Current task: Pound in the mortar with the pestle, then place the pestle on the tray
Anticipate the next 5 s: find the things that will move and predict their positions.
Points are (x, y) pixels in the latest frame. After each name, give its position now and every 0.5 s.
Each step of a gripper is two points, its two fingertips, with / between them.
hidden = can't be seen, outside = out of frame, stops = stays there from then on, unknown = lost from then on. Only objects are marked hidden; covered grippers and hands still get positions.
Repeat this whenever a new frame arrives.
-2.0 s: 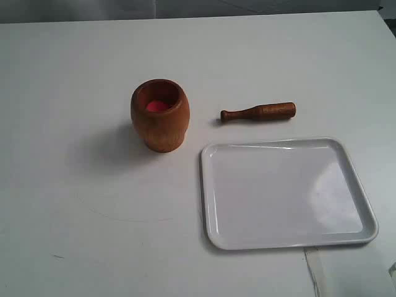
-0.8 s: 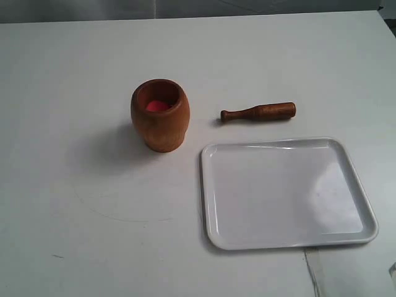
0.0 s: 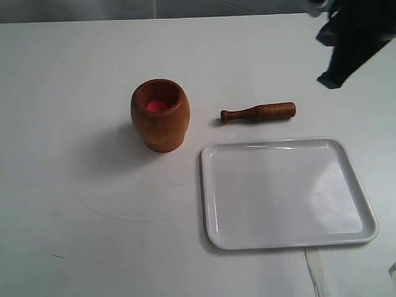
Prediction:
brown wooden pestle: (260, 112) (260, 112) (260, 112) (260, 108) (260, 100) (260, 91) (203, 52) (163, 38) (157, 73) (156, 30) (149, 25)
robot's right gripper: (318, 41)/(318, 41) (247, 94)/(247, 94) (238, 111)/(241, 91) (235, 117)/(239, 94) (236, 126)/(239, 113) (234, 84)/(237, 75) outside (147, 6)/outside (139, 63)/(151, 56) (140, 20)/(154, 13) (138, 59)/(149, 53)

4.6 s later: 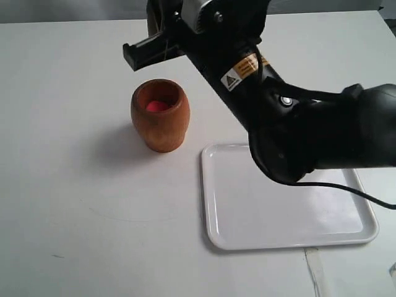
brown wooden pestle: (156, 17) (148, 27) (140, 37) (144, 67) (142, 30) (149, 59) (198, 26) (221, 69) (291, 149) (283, 180) (283, 180)
robot's right gripper: outside (132, 46)/(145, 39) (118, 2)/outside (124, 44)/(137, 36) outside (136, 58)/(147, 51) outside (192, 43)/(204, 31) (260, 121)/(270, 111) (249, 176)/(256, 166) (245, 170)/(261, 148)

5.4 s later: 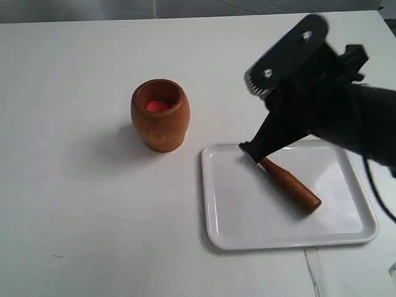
robot's right gripper: (264, 85)/(266, 83) outside outside outside outside outside outside outside outside outside outside

